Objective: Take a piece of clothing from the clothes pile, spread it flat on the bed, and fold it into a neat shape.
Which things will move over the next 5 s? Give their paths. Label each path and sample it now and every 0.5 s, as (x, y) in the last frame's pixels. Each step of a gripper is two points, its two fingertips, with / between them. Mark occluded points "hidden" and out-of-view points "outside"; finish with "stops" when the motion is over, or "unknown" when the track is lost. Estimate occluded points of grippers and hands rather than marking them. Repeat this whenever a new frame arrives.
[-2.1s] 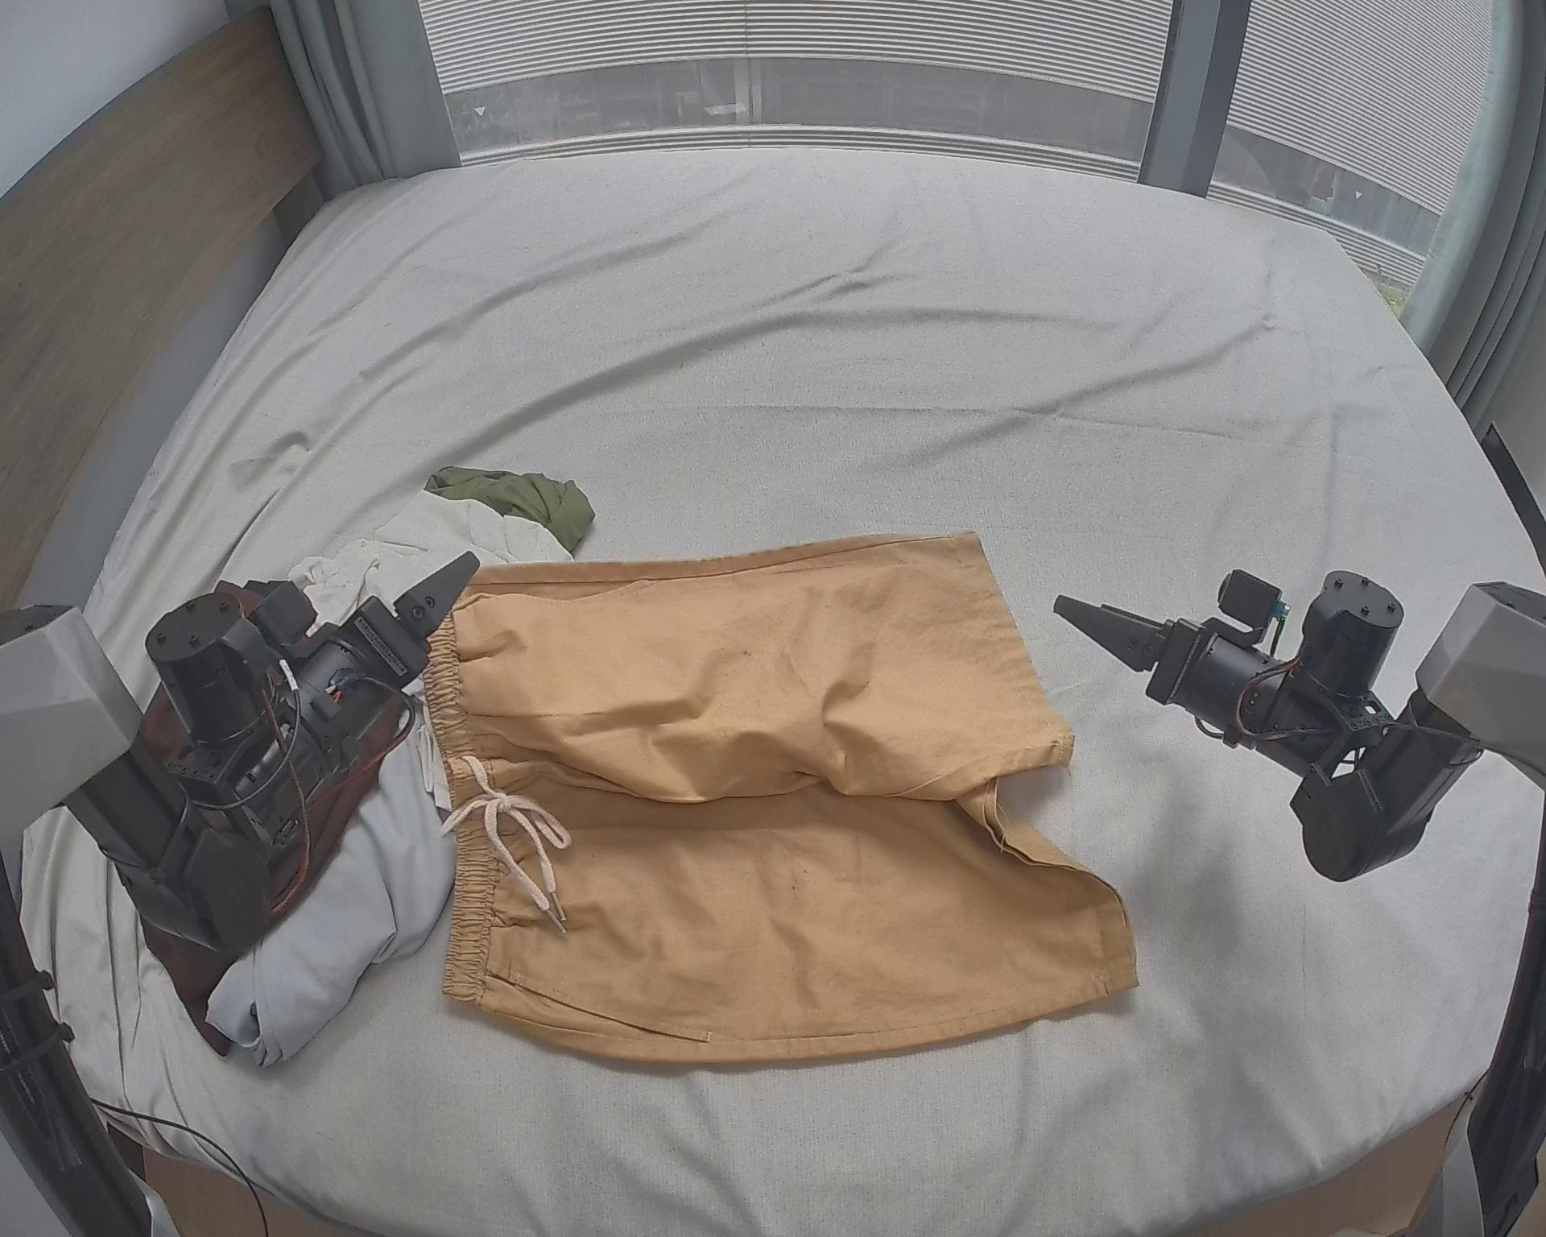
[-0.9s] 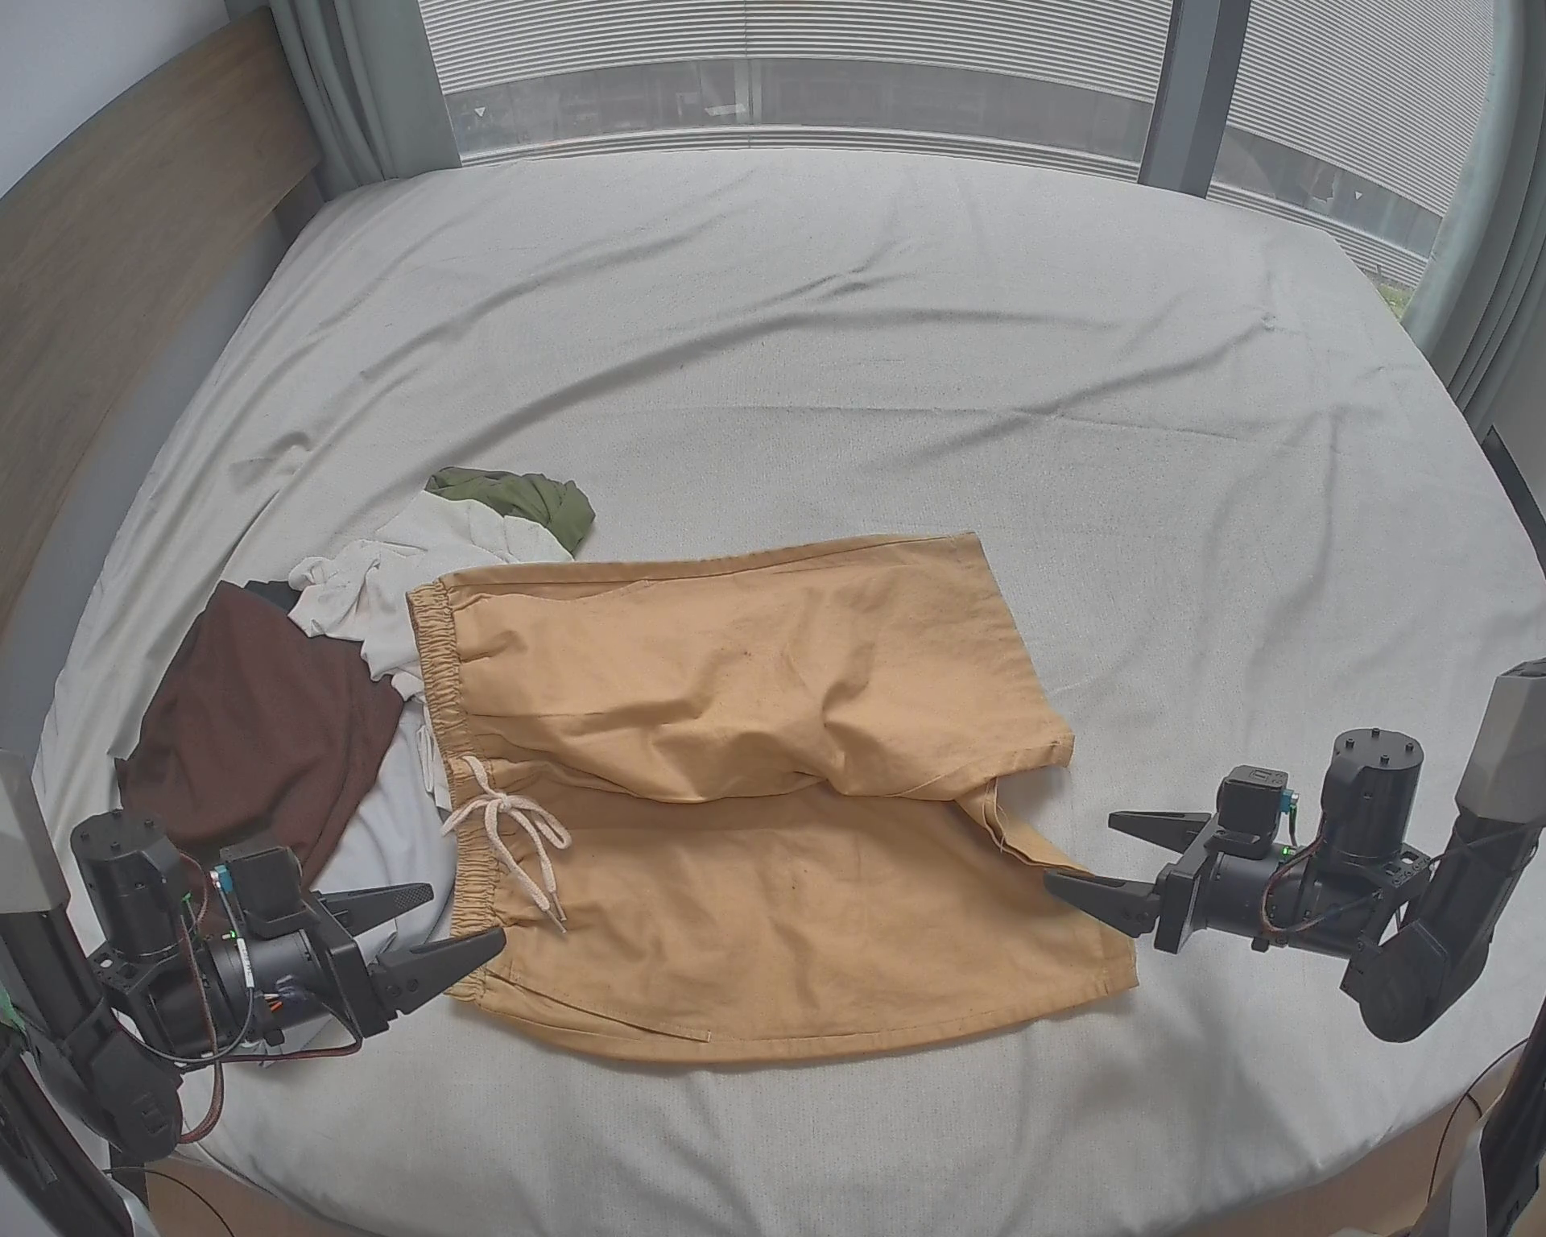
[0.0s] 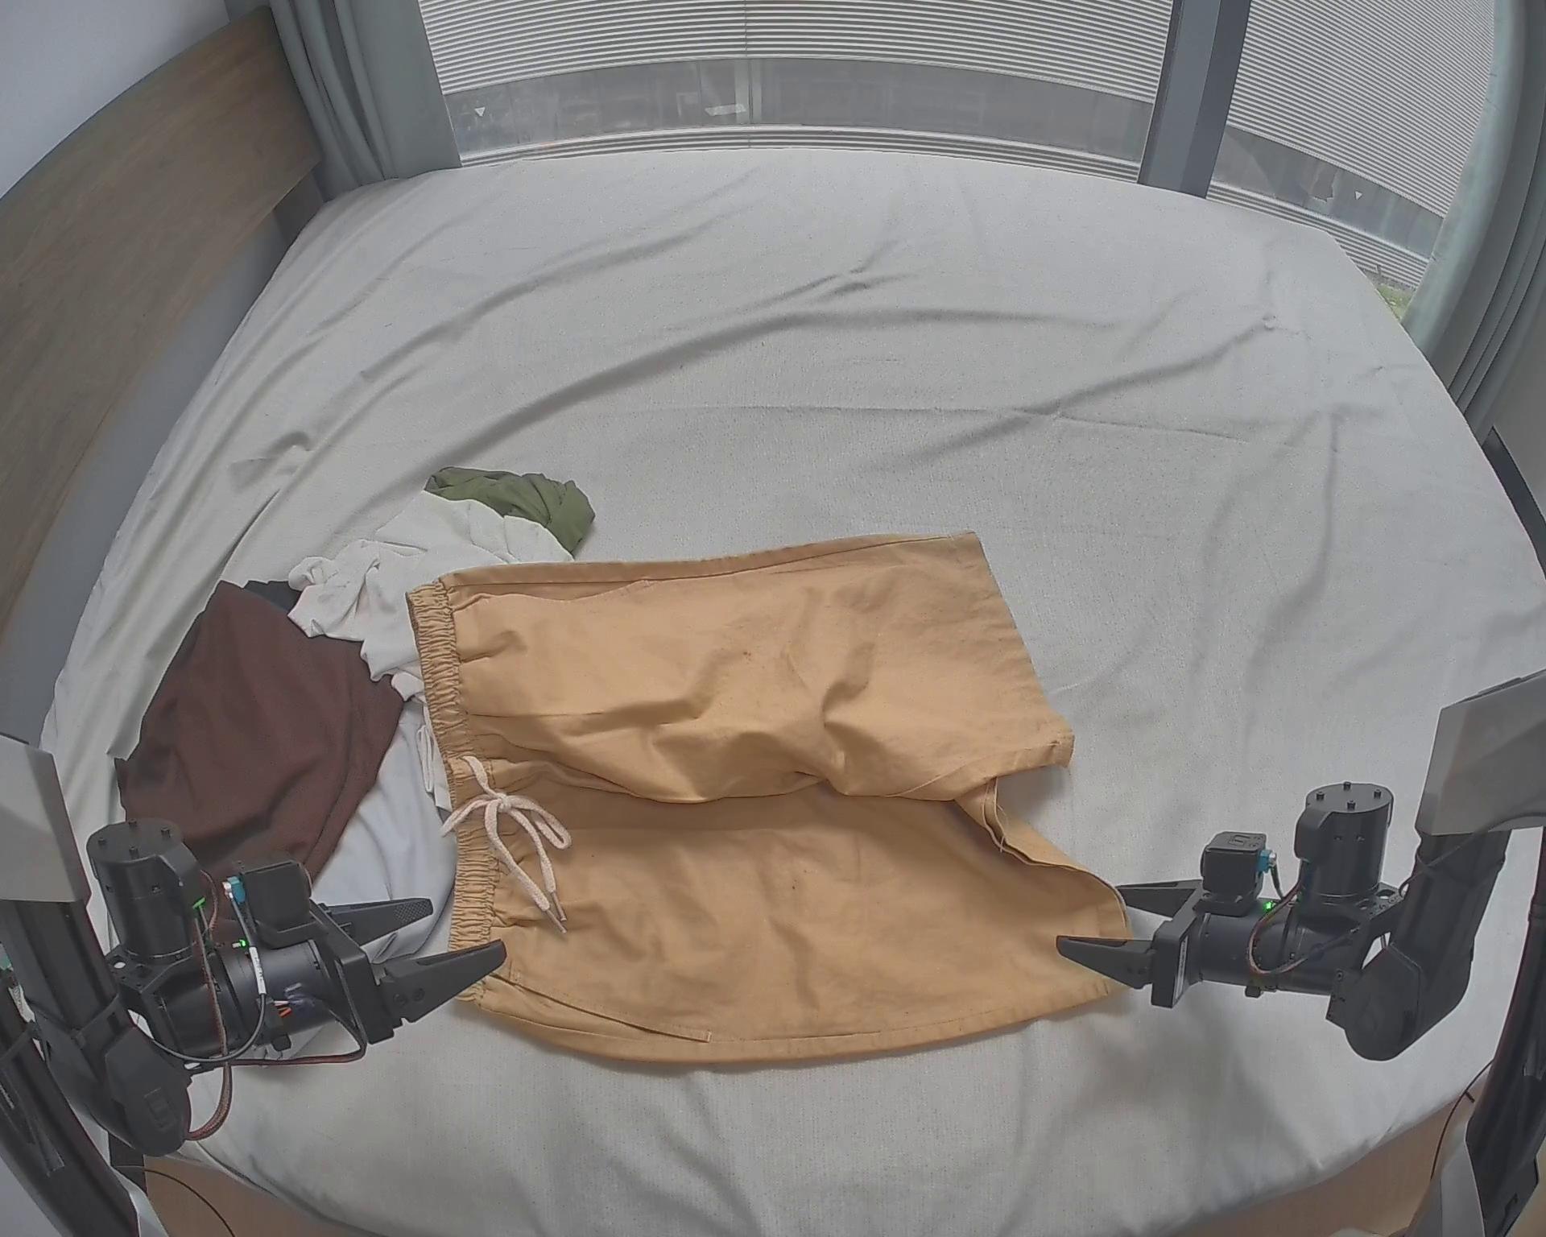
robot's left gripper: (429, 905)/(498, 950) (429, 905)/(498, 950) (429, 905)/(498, 950) (431, 908)/(500, 953) (428, 945)/(496, 979) (423, 980)/(491, 1003) (430, 985)/(495, 1002) (443, 978)/(506, 986) (465, 967)/(492, 970) (470, 964)/(475, 965) (470, 968)/(475, 969)
robot's right gripper: (1066, 932)/(1110, 892) (1099, 985)/(1102, 983) (1099, 1039)/(1101, 1036) (1105, 1027)/(1108, 1024) (1069, 988)/(1133, 929) (1067, 887)/(1132, 836) (1068, 870)/(1133, 819) (1066, 868)/(1131, 816) (1066, 868)/(1132, 817) (1069, 935)/(1134, 883) (1074, 1058)/(1139, 1003)

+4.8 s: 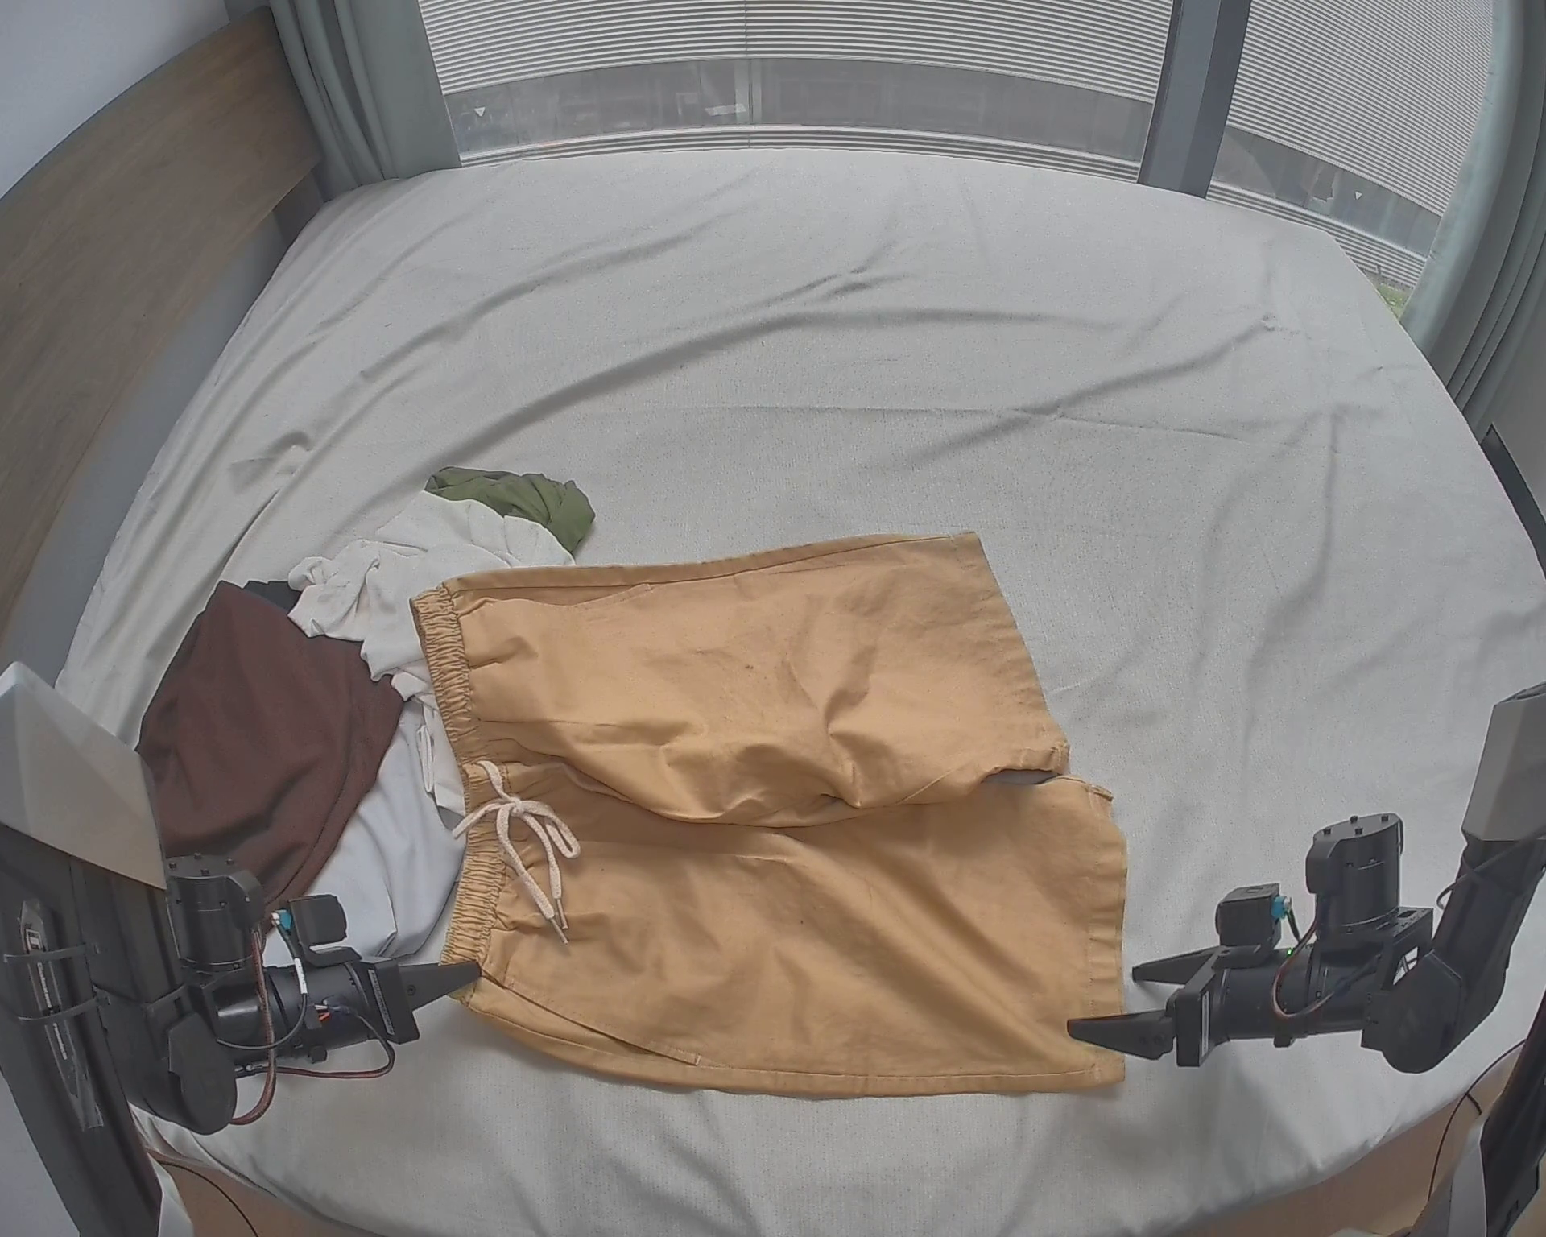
tan drawstring shorts: (775, 821) (775, 821) (774, 823) (771, 830) (767, 837) (762, 808) (759, 778) (762, 743) (768, 715) (768, 705) (768, 693)
robot's left gripper: (470, 969)/(475, 969) (470, 968)/(475, 969) (468, 968)/(473, 969) (454, 983)/(459, 984) (444, 1026)/(449, 1027) (436, 953)/(441, 954) (423, 839)/(426, 838) (415, 791)/(419, 791) (395, 738)/(399, 736) (412, 731)/(417, 729) (399, 695)/(403, 692)
robot's right gripper: (1073, 1027)/(1138, 973) (1066, 1079)/(1131, 1023) (1091, 1061)/(1095, 1058) (1088, 1079)/(1091, 1076) (1085, 1090)/(1088, 1086) (1072, 945)/(1076, 942) (1070, 833)/(1074, 831) (1079, 726)/(1082, 725) (1059, 638)/(1062, 638) (1053, 595)/(1057, 595) (1041, 533)/(1044, 534)

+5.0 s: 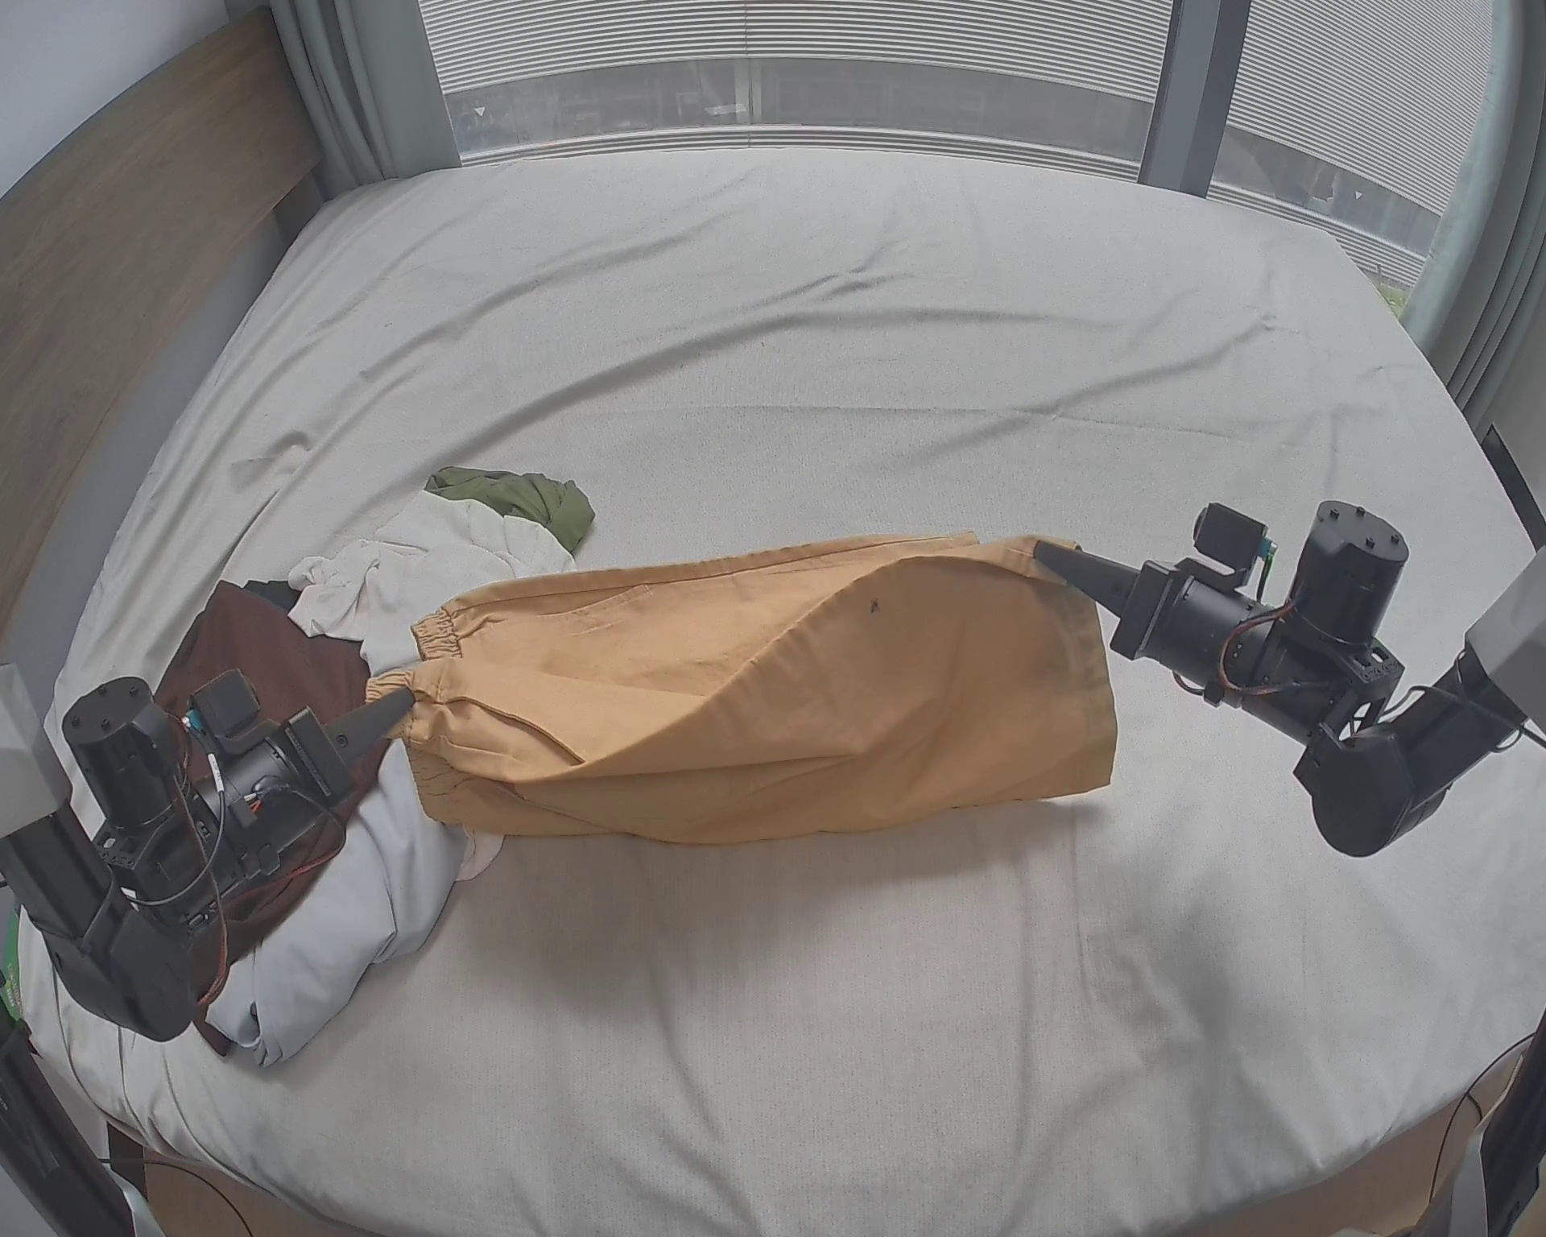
tan drawstring shorts: (768, 693) (768, 675) (768, 664) (764, 652) (755, 662) (745, 676) (734, 691) stops
robot's left gripper: (399, 695)/(403, 692) (388, 673)/(393, 670) (389, 676)/(394, 673) (384, 673)/(388, 669) (377, 661)/(380, 656) (403, 673)/(407, 669) (384, 689)/(423, 643) (358, 677)/(403, 613) (340, 692)/(385, 624) (334, 663)/(379, 593) (385, 655)/(433, 587)
robot's right gripper: (1041, 533)/(1044, 534) (1018, 467)/(1021, 468) (999, 443)/(1002, 444) (990, 410)/(994, 411) (977, 467)/(981, 468) (990, 483)/(993, 485) (971, 461)/(1021, 479) (970, 505)/(1037, 527) (971, 568)/(1040, 583) (975, 601)/(1044, 611) (980, 618)/(1049, 627)

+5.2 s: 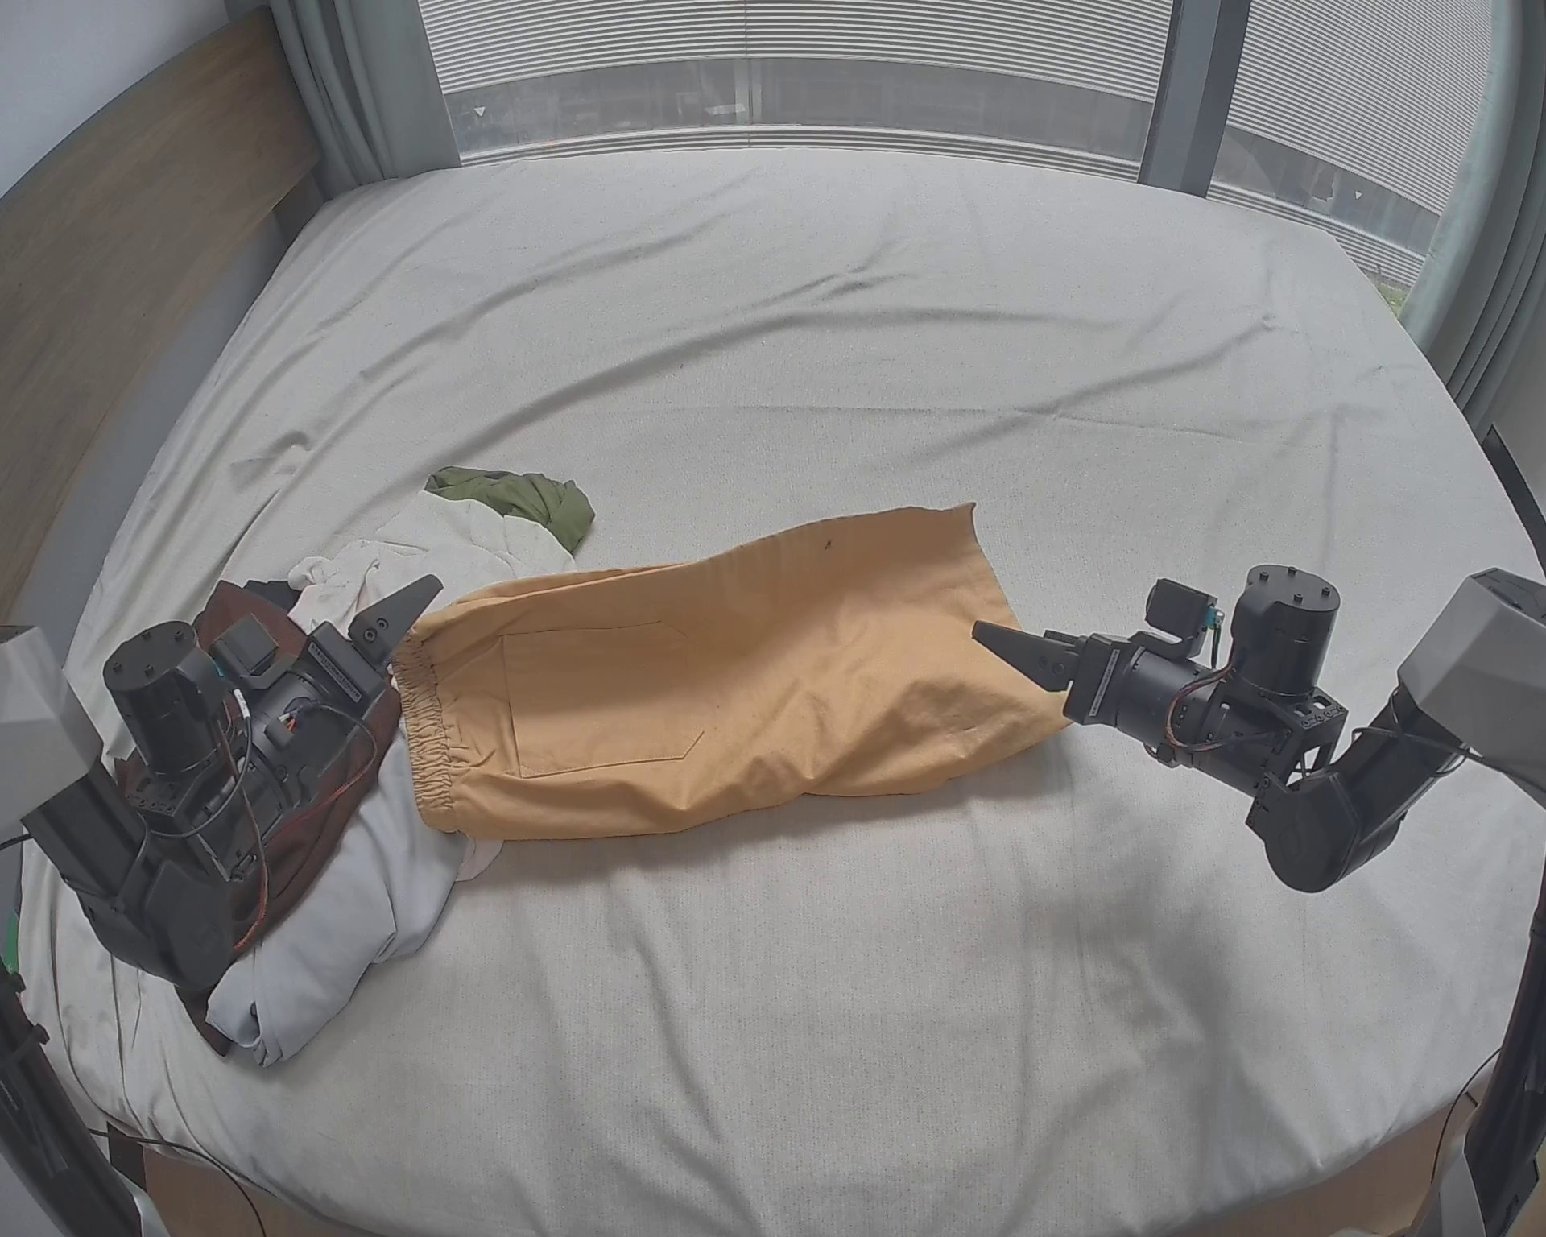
tan drawstring shorts: (732, 679) (730, 677) (728, 675) (727, 674) (727, 674) (728, 671) (730, 667) (752, 687) (785, 716) (824, 757) (864, 801)
robot's left gripper: (386, 653)/(434, 584) (392, 635)/(440, 571) (385, 632)/(432, 566) (400, 627)/(446, 563) (377, 622)/(422, 556) (365, 618)/(408, 552) (365, 622)/(407, 557) (368, 627)/(409, 559) (369, 629)/(409, 561) (377, 638)/(418, 570) (386, 645)/(427, 578)
robot's right gripper: (980, 621)/(1049, 629) (980, 612)/(1048, 618) (985, 671)/(1053, 675) (986, 763)/(1061, 767) (922, 730)/(1000, 743) (921, 673)/(1000, 697) (982, 692)/(986, 693) (1006, 722)/(1011, 724) (1044, 771)/(1049, 772) (1081, 831)/(1086, 832) (1124, 894)/(1129, 894)

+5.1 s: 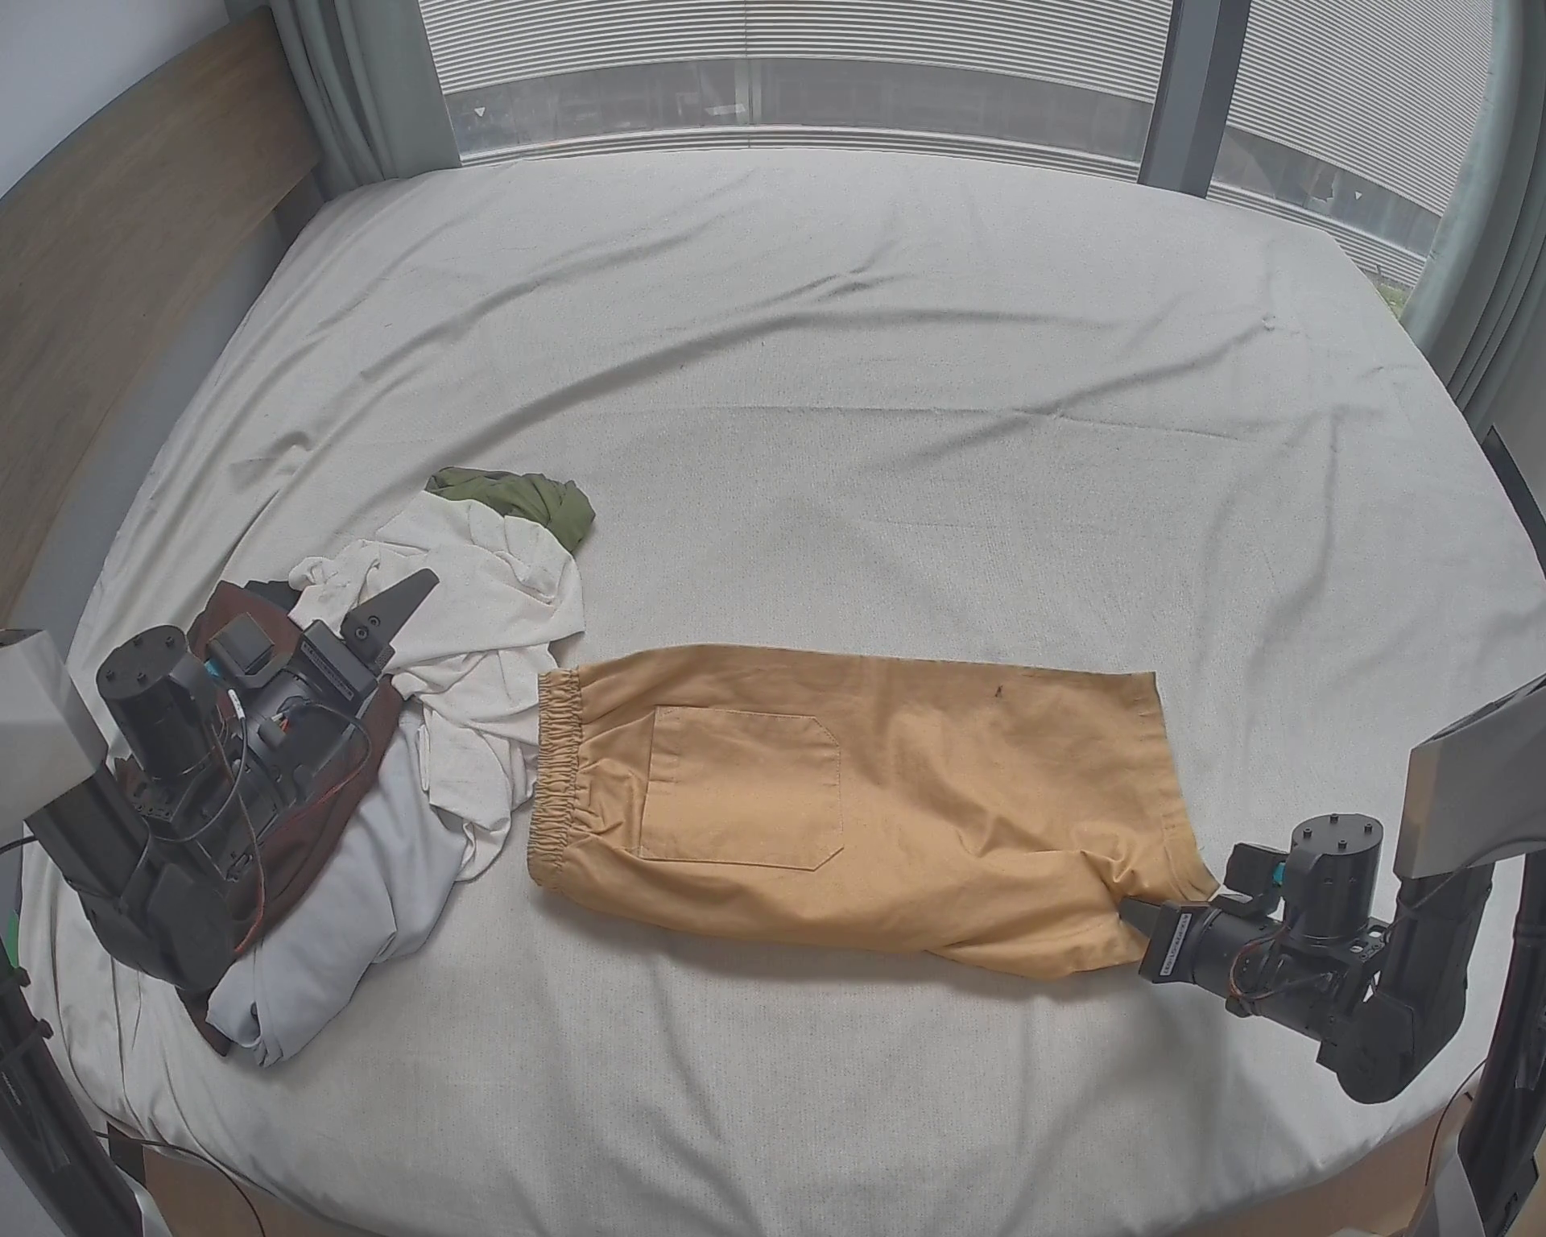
tan drawstring shorts: (872, 809) (879, 817) (885, 824) (891, 831) (891, 831) (891, 831) (891, 831) (880, 837) (833, 864) stops
robot's left gripper: (389, 647)/(431, 580) (406, 662)/(449, 597) (427, 686)/(471, 624) (477, 810)/(534, 771) (527, 894)/(591, 861) (575, 867)/(635, 822) (611, 833)/(655, 770) (618, 828)/(624, 819) (500, 857)/(508, 849) (489, 862)/(499, 857) (587, 827)/(598, 825)
robot's right gripper: (1129, 901)/(1134, 901) (1147, 919)/(1152, 919) (1138, 881)/(1219, 886) (1128, 715)/(1207, 721) (998, 674)/(1081, 669) (1011, 654)/(1088, 651) (1033, 635)/(1107, 637) (1033, 638)/(1107, 640) (1017, 682)/(1093, 678) (1008, 685)/(1085, 681) (1061, 628)/(1134, 633)

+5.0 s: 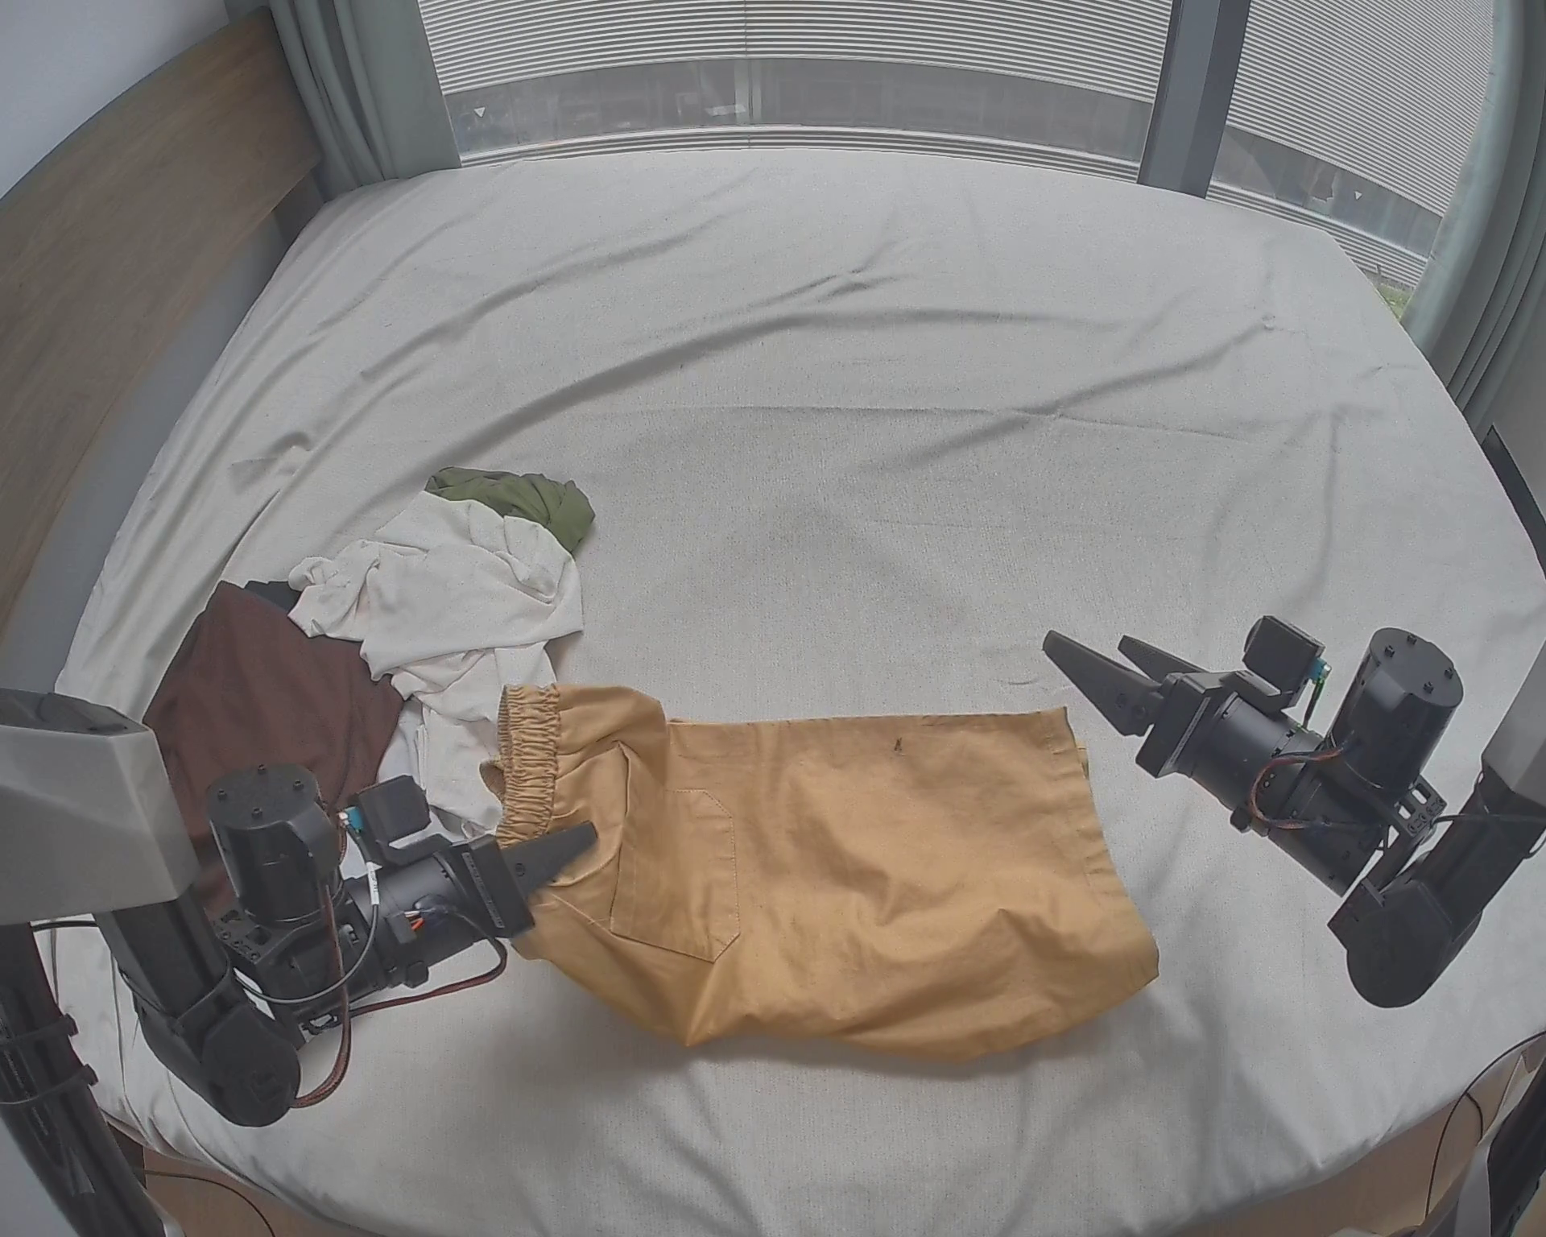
tan drawstring shorts: (833, 875) (877, 870) (906, 867) (937, 870) (942, 872) (944, 879) stops
robot's left gripper: (587, 827)/(598, 825) (712, 814)/(725, 814) (802, 793)/(816, 793) (917, 809)/(934, 809) (941, 825)/(957, 826) (917, 817)/(993, 824) (918, 800)/(1034, 809) (723, 803)/(831, 799) (580, 764)/(674, 749) (565, 754)/(657, 738) (568, 764)/(659, 750)
robot's right gripper: (1061, 628)/(1134, 633) (1106, 596)/(1174, 609) (1139, 569)/(1204, 585) (1144, 561)/(1208, 577) (1143, 560)/(1207, 576) (1142, 560)/(1206, 576) (1139, 573)/(1203, 587) (1080, 752)/(1152, 756) (1048, 856)/(1126, 854) (1026, 887)/(1104, 884) (1024, 874)/(1062, 871)

